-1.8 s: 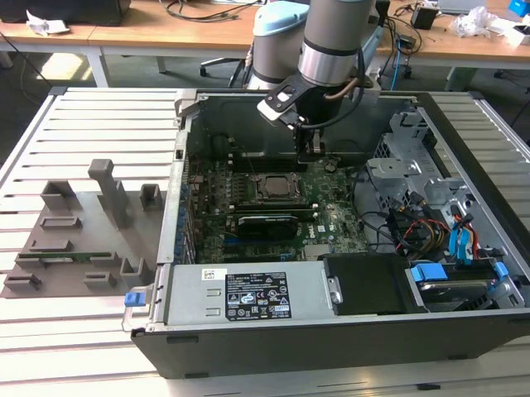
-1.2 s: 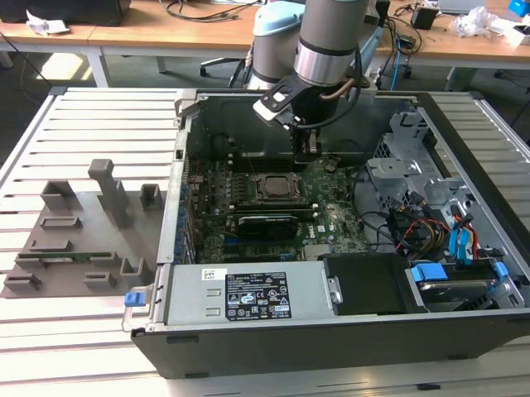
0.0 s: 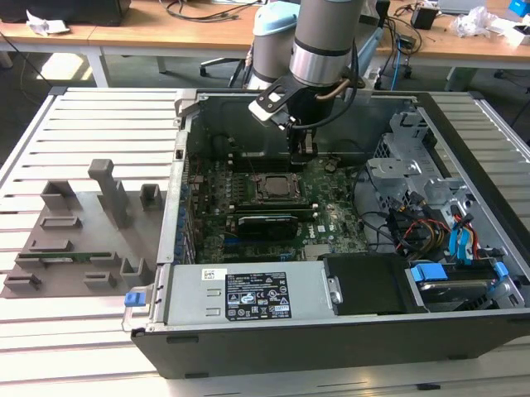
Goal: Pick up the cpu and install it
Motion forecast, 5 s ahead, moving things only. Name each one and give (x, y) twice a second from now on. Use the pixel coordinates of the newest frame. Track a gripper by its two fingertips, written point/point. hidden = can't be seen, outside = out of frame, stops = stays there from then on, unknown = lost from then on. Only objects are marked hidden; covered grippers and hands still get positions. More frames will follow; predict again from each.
gripper: (292, 172)/(292, 171) (292, 172)/(292, 171) (290, 172)/(290, 171) (289, 172)/(289, 171) (285, 172)/(285, 172) (283, 172)/(282, 172) (280, 174)/(280, 174) (279, 177)/(279, 177) (275, 180)/(275, 180) stops

